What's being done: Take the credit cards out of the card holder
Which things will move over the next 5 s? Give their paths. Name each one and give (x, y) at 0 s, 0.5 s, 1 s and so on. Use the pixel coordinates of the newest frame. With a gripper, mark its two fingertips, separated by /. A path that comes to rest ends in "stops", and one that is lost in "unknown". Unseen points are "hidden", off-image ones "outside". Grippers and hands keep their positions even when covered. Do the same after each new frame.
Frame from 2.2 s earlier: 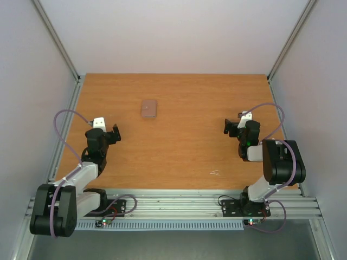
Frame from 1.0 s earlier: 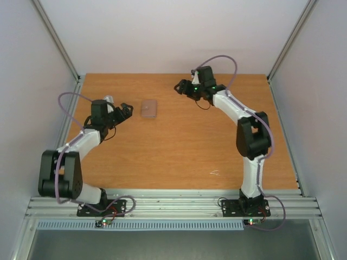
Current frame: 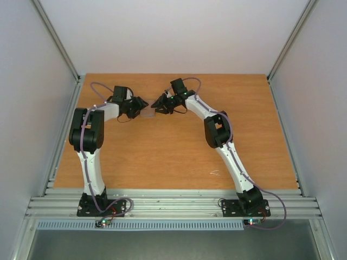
pink card holder: (148, 109) (153, 103) (159, 95) (158, 100) (153, 113) (153, 114) (153, 108) (150, 99) (146, 93) (148, 94) (160, 101)
robot's left gripper: (142, 111)/(148, 104) (139, 112)/(149, 104) (131, 84)/(137, 85) (143, 93)/(143, 109) (146, 107)/(146, 109) (146, 109)/(146, 111) (139, 94)/(145, 103) (135, 92)/(147, 103) (135, 92)/(142, 98) (129, 92)/(129, 92) (119, 102)/(128, 104)
robot's right gripper: (151, 108)/(154, 109) (154, 105)/(155, 106) (172, 82)/(172, 82) (168, 99)/(168, 99) (164, 114)/(162, 104) (157, 118)/(154, 98) (153, 105)/(154, 103) (149, 93)/(151, 91) (144, 93)/(146, 91) (141, 98)/(142, 96) (164, 93)/(164, 90)

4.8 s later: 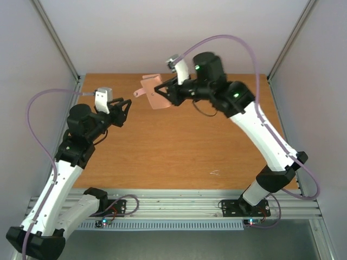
pink card holder: (156, 92) (169, 121) (159, 138) (156, 112) (148, 101) (153, 104) (163, 109) (159, 100) (158, 96) stops
robot's left gripper: (123, 99)/(130, 101) (133, 112)/(140, 128) (147, 140)/(147, 143) (145, 116)/(145, 117) (135, 105)/(135, 106) (133, 105)/(139, 118) (135, 110)/(144, 128) (152, 106)/(157, 122) (153, 102)/(156, 111) (149, 109)/(154, 119) (145, 105)/(149, 113)
robot's right gripper: (155, 90)/(156, 88) (168, 121)/(168, 119) (156, 141)/(155, 139) (160, 131)/(158, 103) (153, 112)/(152, 90) (159, 105)/(159, 102) (169, 110)/(169, 108) (163, 103)/(164, 102) (159, 102)/(161, 101) stops

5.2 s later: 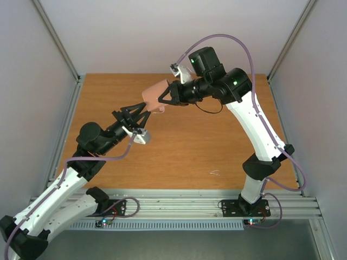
pink card holder: (157, 95) (156, 91) (156, 87) (152, 87) (147, 88) (147, 95) (149, 100) (146, 99) (149, 99) (144, 100) (141, 104)
teal VIP card: hidden hidden hidden hidden (140, 85) (139, 94) (145, 104) (157, 104) (158, 102) (152, 102) (145, 107)
robot's left gripper: (145, 104)/(148, 111) (147, 99)/(149, 102) (148, 97)/(148, 97) (132, 89)/(132, 89) (129, 95)/(129, 96) (116, 94)/(122, 96) (127, 99)/(135, 106) (128, 100)/(137, 108) (125, 105)/(139, 121) (128, 95)/(145, 111) (132, 105)/(132, 105)
robot's right gripper: (160, 101)/(161, 100) (159, 96)/(160, 95) (158, 94)/(160, 93) (153, 108)/(160, 99) (149, 95)/(150, 91) (155, 104)/(155, 103) (158, 108)/(157, 107) (155, 107)/(155, 106) (158, 104)/(158, 103) (151, 105)/(151, 104) (150, 110)/(150, 108)

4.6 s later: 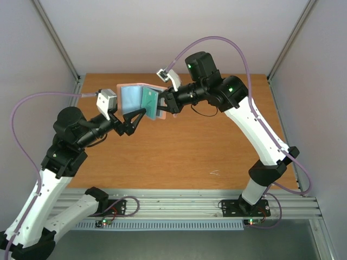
pink card holder: (142, 101) (141, 106) (141, 106) (140, 104) (154, 104) (148, 119) (142, 122) stops
teal VIP card: (150, 102) (144, 108) (148, 108) (149, 107) (159, 105) (155, 121) (150, 123) stops
robot's left gripper: (128, 96)/(144, 110) (132, 105)/(132, 106) (130, 105)/(130, 106) (125, 103)/(128, 105) (105, 97)/(117, 100) (140, 117)/(144, 121) (143, 124)/(145, 128) stops
robot's right gripper: (150, 106)/(151, 105) (153, 115)/(153, 106) (162, 113)/(161, 95) (156, 103)/(156, 102) (170, 96)/(171, 95) (157, 119)/(157, 117) (153, 120)/(153, 118) (153, 118)/(153, 114) (158, 121)/(157, 109) (160, 118)/(160, 117) (160, 118)/(160, 117)

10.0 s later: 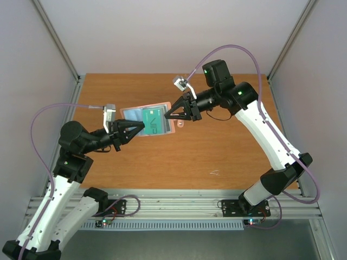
pink card holder: (147, 119) (146, 119) (146, 118) (173, 99) (177, 94) (181, 90) (179, 90) (167, 106) (155, 118) (149, 117) (144, 117)
teal VIP card: (152, 121) (151, 121) (150, 120) (147, 118) (151, 124) (154, 130) (156, 133) stops
robot's left gripper: (143, 124)/(143, 124) (144, 123)/(144, 124) (143, 122)/(143, 122) (141, 118)/(141, 118) (150, 128)/(150, 128) (152, 131)/(152, 130) (142, 128)/(151, 124) (143, 106)/(151, 116) (149, 123)/(149, 123) (147, 122)/(147, 123) (138, 117)/(138, 117)
robot's right gripper: (166, 117)/(165, 116) (164, 116)/(164, 116) (165, 114)/(165, 113) (191, 96)/(191, 95) (196, 90)/(196, 89) (195, 88)/(196, 87) (195, 86)/(195, 86) (179, 106)/(179, 105) (169, 120)/(169, 117) (154, 122)/(155, 110) (163, 120)/(162, 98)

